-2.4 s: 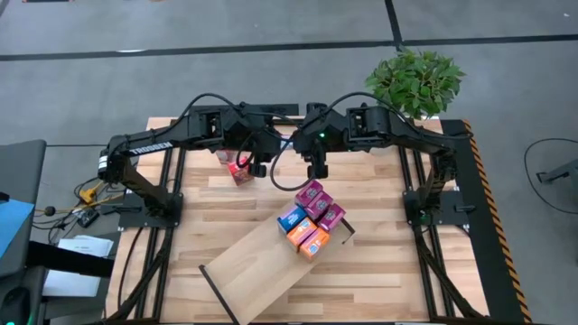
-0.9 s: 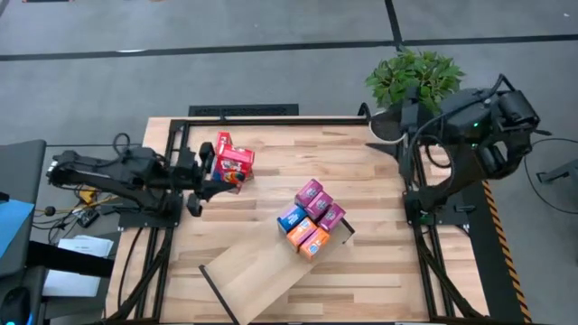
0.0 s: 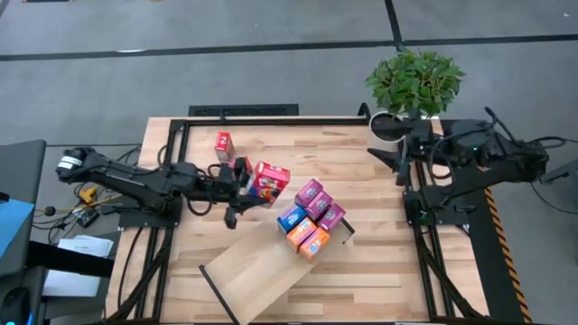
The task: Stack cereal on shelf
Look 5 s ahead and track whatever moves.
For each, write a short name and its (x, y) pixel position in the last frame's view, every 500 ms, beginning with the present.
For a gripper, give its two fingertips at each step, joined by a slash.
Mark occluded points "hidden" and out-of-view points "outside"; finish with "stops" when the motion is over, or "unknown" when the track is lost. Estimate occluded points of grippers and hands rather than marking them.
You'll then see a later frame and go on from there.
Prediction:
red cereal box: (267, 185) (278, 195) (265, 190) (246, 211) (246, 225) (246, 239) (257, 251) (262, 268) (261, 263) (269, 268) (279, 276)
robot's left gripper: (271, 188)/(269, 199) (284, 204)/(283, 215) (267, 190)/(268, 201) (248, 218)/(246, 229) (244, 233)/(241, 244) (248, 239)/(246, 251) (263, 248)/(262, 260) (265, 268)/(264, 280) (264, 260)/(264, 273) (262, 259)/(262, 279) (253, 253)/(250, 274)
robot's right gripper: (366, 150)/(371, 129) (367, 152)/(372, 133) (366, 153)/(371, 133) (366, 152)/(371, 133) (388, 137)/(391, 119) (389, 136)/(393, 120) (388, 140)/(392, 123) (387, 141)/(391, 125) (386, 142)/(391, 126) (383, 142)/(387, 128) (366, 146)/(372, 130)

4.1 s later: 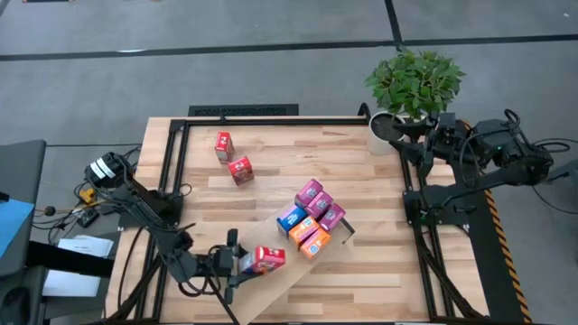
red cereal box: (261, 262) (271, 270) (282, 277) (284, 279) (284, 279) (284, 279) (284, 279) (284, 278) (284, 277) (266, 263) (268, 263)
robot's left gripper: (264, 260)/(264, 273) (262, 258)/(261, 279) (249, 249)/(246, 270) (253, 238)/(249, 264) (281, 270)/(270, 292) (292, 277)/(280, 298) (296, 270)/(285, 290) (295, 273)/(285, 291) (291, 279)/(286, 288) (271, 262)/(270, 273) (254, 262)/(254, 272)
robot's right gripper: (386, 142)/(391, 126) (377, 145)/(382, 130) (366, 146)/(373, 129) (366, 147)/(373, 130) (367, 154)/(373, 136) (367, 157)/(372, 140) stops

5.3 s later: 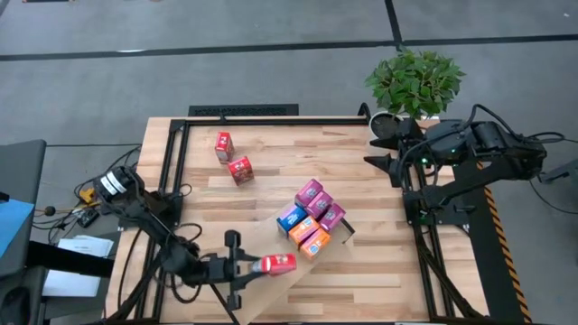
red cereal box: (273, 265) (272, 253) (270, 241) (269, 229) (270, 231) (269, 231) (270, 231) (269, 230) (267, 230) (264, 230) (262, 235)
robot's left gripper: (266, 261)/(267, 271) (254, 247)/(256, 258) (258, 231)/(261, 241) (261, 226)/(264, 235) (262, 229)/(266, 238) (264, 225)/(267, 234) (264, 228)/(268, 237) (264, 225)/(267, 235) (261, 218)/(266, 228) (248, 209)/(264, 230) (231, 231)/(245, 258)
robot's right gripper: (362, 159)/(369, 143) (330, 178)/(332, 154) (295, 218)/(293, 191) (286, 238)/(280, 212) (286, 238)/(278, 206) (281, 244)/(273, 214) (281, 239)/(275, 216) (282, 235)/(278, 217) (281, 232)/(278, 219) (279, 233)/(275, 220) (277, 234)/(273, 221)

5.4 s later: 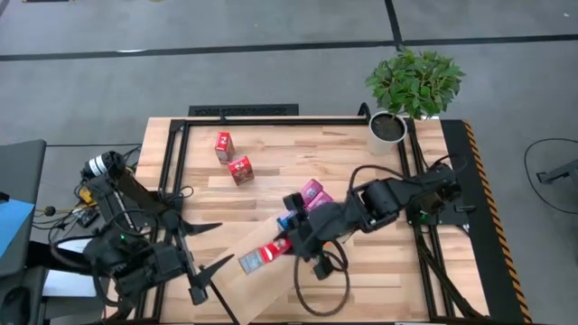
red cereal box: (264, 255) (267, 276) (271, 283) (284, 275) stops
robot's left gripper: (218, 219)/(233, 248) (218, 219)/(233, 247) (219, 219)/(233, 248) (219, 220)/(233, 248) (219, 220)/(233, 248) (229, 217)/(243, 242) (233, 241)/(227, 271) (245, 252)/(239, 272) (256, 253)/(254, 273) (265, 253)/(263, 271) (266, 255)/(264, 273)
robot's right gripper: (282, 259)/(276, 245) (285, 277)/(279, 264) (285, 284)/(279, 271) (290, 282)/(282, 266) (288, 276)/(279, 258) (305, 267)/(300, 250) (326, 284)/(323, 276) (315, 293)/(314, 290) (309, 290)/(309, 287) (307, 283)/(306, 281) (303, 279)/(303, 278)

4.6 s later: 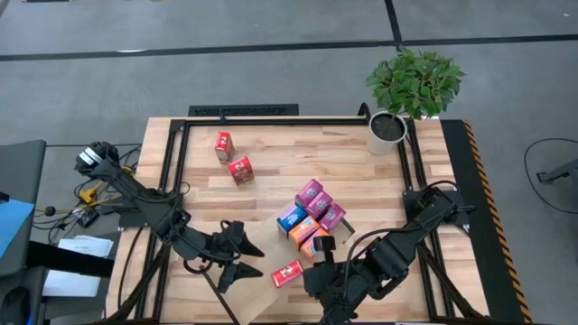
robot's left gripper: (265, 255)/(263, 273) (266, 255)/(264, 273) (266, 254)/(264, 272) (266, 254)/(264, 272) (266, 254)/(264, 272) (263, 250)/(261, 269) (236, 182)/(241, 198) (230, 155)/(240, 174) (238, 155)/(245, 174) (240, 161)/(245, 178) (237, 163)/(242, 174)
robot's right gripper: (306, 283)/(306, 281) (303, 280)/(303, 278) (303, 280)/(303, 278) (300, 280)/(300, 279) (299, 274)/(299, 273) (303, 278)/(303, 275) (334, 268)/(334, 257) (335, 266)/(336, 246) stops

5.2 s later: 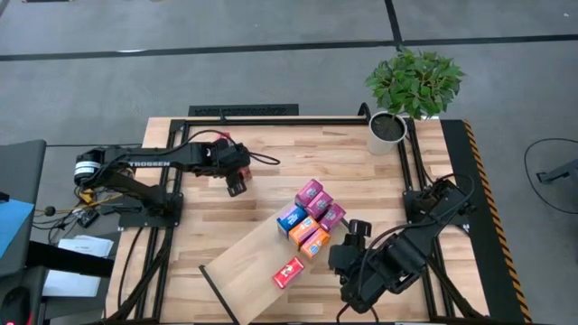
red cereal box: (238, 171) (238, 173) (238, 175) (238, 178) (237, 181) (235, 189) (238, 202) (244, 215) (250, 228) (256, 234) (259, 237)
robot's left gripper: (237, 164)/(241, 173) (237, 166)/(240, 172) (238, 168)/(240, 172) (235, 169)/(237, 173) (232, 168)/(233, 171) (229, 174)/(229, 175) (223, 185)/(223, 185) (226, 196)/(226, 197) (238, 208)/(238, 209) (253, 229)/(253, 231) (255, 231)/(255, 232)
robot's right gripper: (337, 267)/(339, 247) (339, 270)/(341, 250) (339, 271)/(342, 250) (339, 271)/(341, 250) (338, 269)/(341, 249) (339, 270)/(341, 249) (339, 270)/(341, 249) (340, 271)/(342, 251) (343, 275)/(344, 254) stops

